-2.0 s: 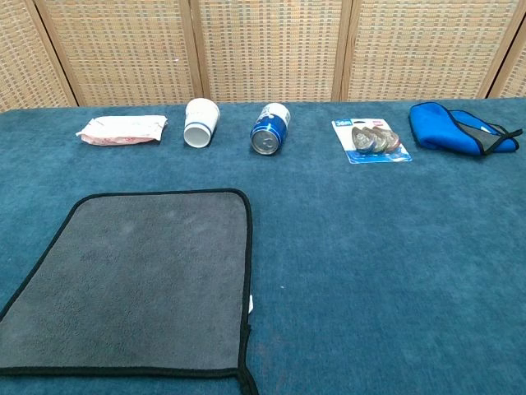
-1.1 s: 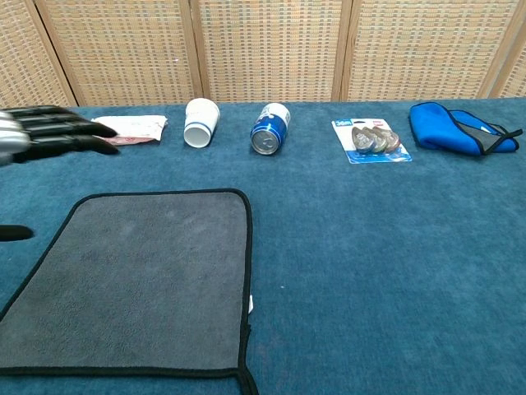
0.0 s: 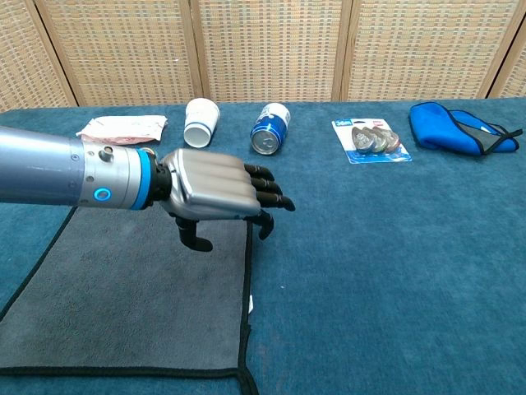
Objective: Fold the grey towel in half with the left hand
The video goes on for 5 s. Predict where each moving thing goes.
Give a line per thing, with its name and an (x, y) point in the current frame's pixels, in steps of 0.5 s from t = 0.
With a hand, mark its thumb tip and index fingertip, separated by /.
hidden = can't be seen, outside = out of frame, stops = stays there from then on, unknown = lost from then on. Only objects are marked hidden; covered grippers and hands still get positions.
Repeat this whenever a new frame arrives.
grey and green towel: (135, 286) (135, 286) (135, 286) (134, 286) (133, 286) (130, 285) (117, 283) (94, 281) (83, 281) (77, 281) (72, 280)
five-fingered robot hand: (211, 248)/(261, 238) (218, 263)/(266, 254) (220, 268)/(261, 263) (220, 264)/(245, 260) (229, 258)/(240, 258) (222, 255)/(229, 254) (182, 242)/(190, 239) (112, 244)/(120, 240) (80, 254)/(88, 249) (60, 255)/(69, 250) (48, 248)/(57, 243)

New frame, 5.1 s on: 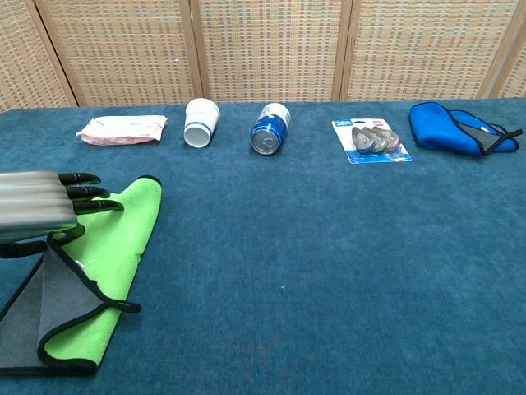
five-fingered robot hand: (46, 246)/(54, 242) (37, 248)/(46, 244) (15, 263)/(108, 222) (39, 290)/(113, 262) (59, 313)/(111, 294) (58, 316)/(99, 300) (53, 318)/(82, 304) (55, 318)/(69, 308) (42, 318)/(47, 311) (13, 327)/(18, 318) (0, 334)/(14, 317)

